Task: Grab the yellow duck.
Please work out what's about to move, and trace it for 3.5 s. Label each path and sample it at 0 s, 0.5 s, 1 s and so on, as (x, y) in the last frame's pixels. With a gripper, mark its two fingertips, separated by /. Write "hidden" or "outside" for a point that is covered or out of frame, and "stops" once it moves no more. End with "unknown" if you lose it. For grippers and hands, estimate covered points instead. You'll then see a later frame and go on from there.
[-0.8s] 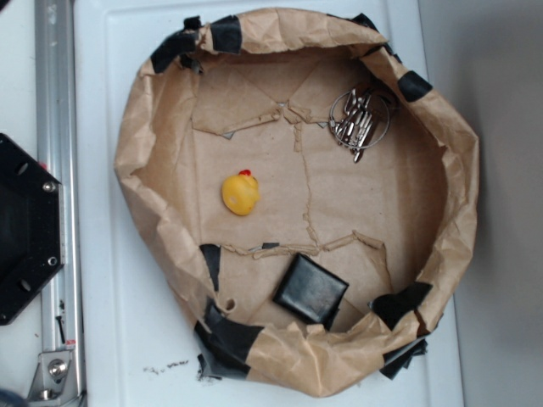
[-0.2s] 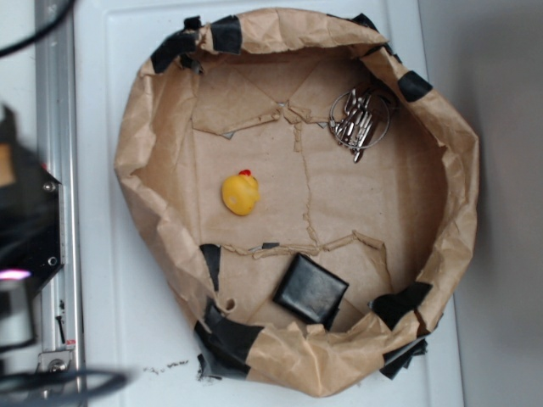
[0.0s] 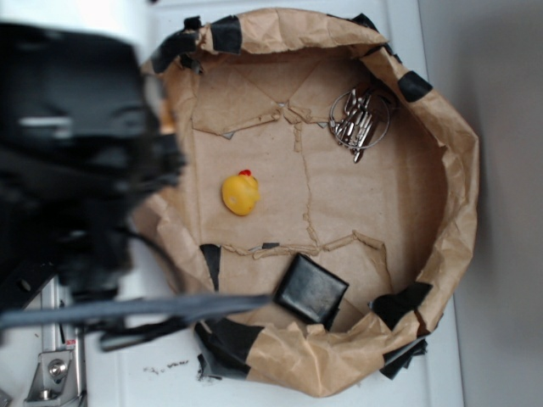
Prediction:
robot's right gripper: (82, 133)/(105, 247) (230, 103)/(255, 191) (241, 114)/(257, 192) (241, 114)/(256, 192) (248, 150)/(262, 221) (231, 165)/(237, 219) (242, 111)/(249, 178) (262, 102)/(269, 177)

